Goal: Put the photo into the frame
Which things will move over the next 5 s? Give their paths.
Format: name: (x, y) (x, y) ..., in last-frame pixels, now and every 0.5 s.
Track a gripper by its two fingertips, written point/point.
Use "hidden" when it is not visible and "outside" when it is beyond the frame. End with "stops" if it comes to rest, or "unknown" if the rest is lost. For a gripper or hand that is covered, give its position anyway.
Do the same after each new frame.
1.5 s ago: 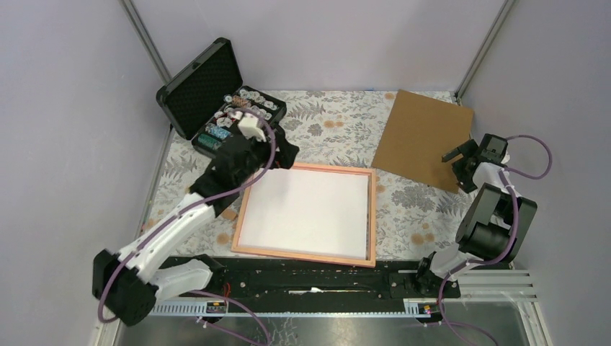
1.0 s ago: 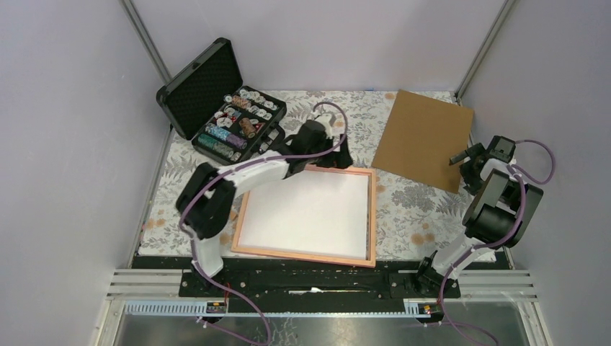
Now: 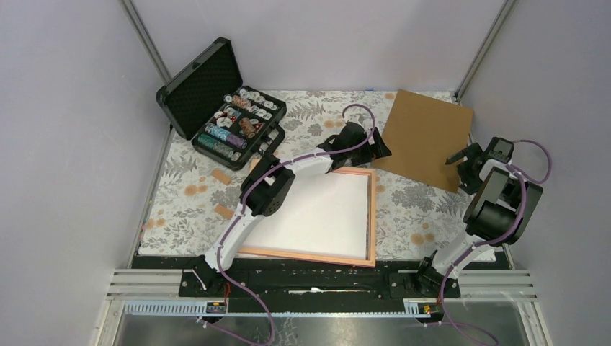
brown backing board: (422, 140) (418, 140) (414, 140) (411, 140) (408, 140) (412, 139) (416, 137) (415, 138) (409, 143) stops
robot's left gripper: (371, 160)/(390, 153) (376, 159)/(392, 149) (377, 153)/(391, 142) (367, 169)/(383, 161) (351, 138)/(374, 140) (350, 149)/(371, 148) (359, 150)/(372, 139) (380, 159)/(390, 146) (377, 167)/(390, 159) (343, 145)/(363, 141) (351, 153)/(365, 148)
robot's right gripper: (448, 164)/(460, 185) (450, 160)/(462, 181) (445, 160)/(456, 181) (423, 168)/(432, 189) (425, 170)/(436, 191) (425, 171)/(436, 191) (427, 167)/(438, 187) (430, 169)/(442, 189) (419, 175)/(431, 195) stops

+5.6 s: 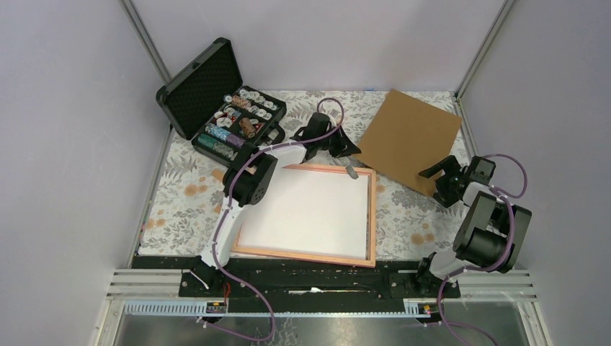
brown backing board: (408, 141) (409, 139) (409, 139) (400, 138) (379, 136) (325, 141) (280, 145) stops
robot's left gripper: (360, 151)/(360, 151) (363, 146)/(364, 145) (368, 146)/(368, 146) (361, 143)/(361, 143) (340, 136)/(340, 136) (262, 117)/(262, 117) (243, 125)/(243, 125) stops
robot's right gripper: (420, 173)/(431, 193) (420, 174)/(432, 194) (421, 174)/(433, 194) (417, 172)/(431, 191) (400, 168)/(418, 183) (362, 165)/(385, 168) (346, 176)/(369, 169) (344, 176)/(365, 165) (347, 172)/(368, 161) (367, 148)/(393, 144) (356, 170)/(379, 160)

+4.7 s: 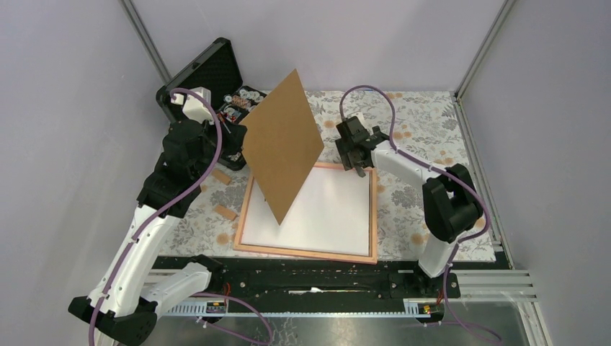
small grey strip: (359, 169) (359, 169) (360, 170) (370, 163) (372, 162) (372, 162) (372, 162) (372, 162) hidden (372, 162) (372, 162)
robot's left gripper: (245, 127)/(245, 127) (245, 127)/(245, 127) (245, 127)/(245, 127) (245, 127)/(245, 127) (247, 128)/(247, 128) (248, 128)/(248, 128) (248, 128)/(248, 128) (250, 127)/(250, 127) (250, 131)/(250, 131) (247, 140)/(247, 140) (232, 147)/(232, 147)
robot's right gripper: (355, 162)/(380, 154) (356, 173)/(379, 162) (359, 172)/(381, 161) (380, 143)/(406, 139) (358, 159)/(383, 155) (365, 164)/(389, 160) (378, 159)/(402, 157) (318, 160)/(344, 153) (278, 206)/(302, 191) (324, 148)/(343, 151) (327, 112)/(337, 120)

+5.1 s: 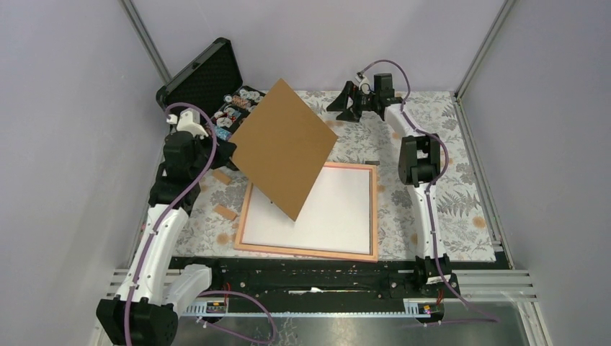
brown backing board: (284, 148) (290, 141) (298, 150) (300, 160) (306, 166) (317, 152) (321, 150) (322, 155) (321, 157) (323, 163) (321, 171)
robot's left gripper: (235, 146)/(235, 146) (243, 141)/(243, 141) (244, 144)/(244, 144) (222, 140)/(237, 136) (205, 149)/(232, 139) (298, 154)/(321, 175) (330, 169)/(346, 192) (333, 168)/(337, 173) (320, 174)/(320, 174) (304, 181)/(304, 181) (306, 187)/(306, 187)
robot's right gripper: (326, 110)/(335, 118) (325, 116)/(326, 125) (342, 126)/(341, 132) (353, 128)/(351, 132) (355, 145)/(355, 145) (373, 140)/(373, 140) (377, 141)/(377, 141) (379, 144)/(379, 144) (382, 115)/(395, 126) (375, 154)/(383, 124) (363, 174)/(362, 147)

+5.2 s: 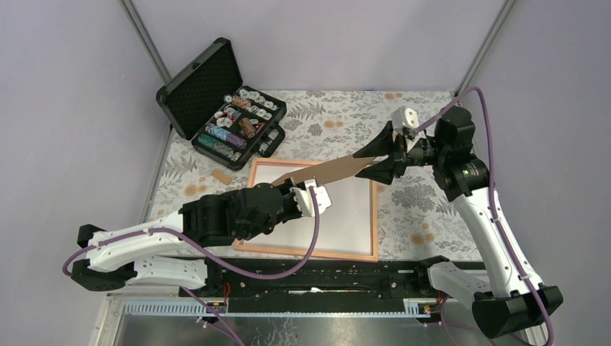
brown backing board: (319, 173) (304, 171) (325, 151) (324, 153) (318, 168) (309, 188) (309, 193) (308, 198) (314, 199) (311, 201) (305, 203)
robot's left gripper: (306, 188)/(306, 188) (298, 168)/(308, 186) (228, 124)/(268, 139) (207, 128)/(247, 130) (244, 127)/(284, 134) (239, 117)/(274, 121) (239, 128)/(271, 132) (239, 130)/(271, 134) (239, 130)/(271, 134) (241, 130)/(273, 134) (239, 148)/(267, 145)
robot's right gripper: (354, 173)/(353, 156) (349, 169)/(349, 169) (362, 137)/(362, 137) (370, 117)/(370, 117) (369, 137)/(369, 137) (362, 153)/(362, 153) (359, 163)/(359, 163) (358, 166)/(358, 166) (367, 168)/(367, 168) (363, 170)/(363, 170) (358, 172)/(358, 172)

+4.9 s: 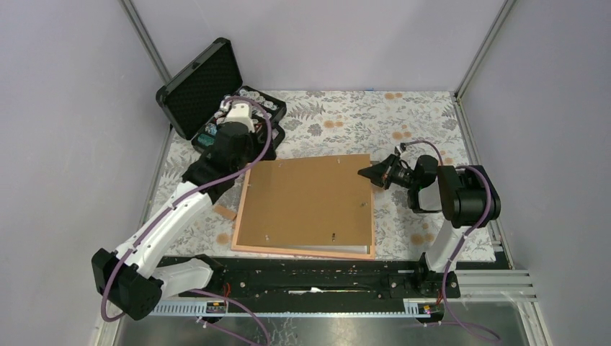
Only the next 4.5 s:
brown backing board: (305, 202) (305, 208) (305, 208) (307, 209) (312, 210) stops
robot's left gripper: (244, 144)/(273, 142) (223, 185)/(248, 175) (235, 203)/(254, 187) (242, 202)/(258, 186) (241, 200)/(258, 185) (243, 202)/(260, 187) (249, 205)/(265, 190) (243, 200)/(261, 187) (240, 173)/(261, 164) (243, 177)/(265, 171)
robot's right gripper: (358, 171)/(358, 171) (357, 179)/(357, 181) (356, 184)/(357, 186) (344, 187)/(351, 194) (359, 182)/(372, 193) (365, 187)/(382, 197) (347, 193)/(362, 201) (362, 192)/(384, 197) (366, 191)/(390, 198) (368, 218)/(391, 228)

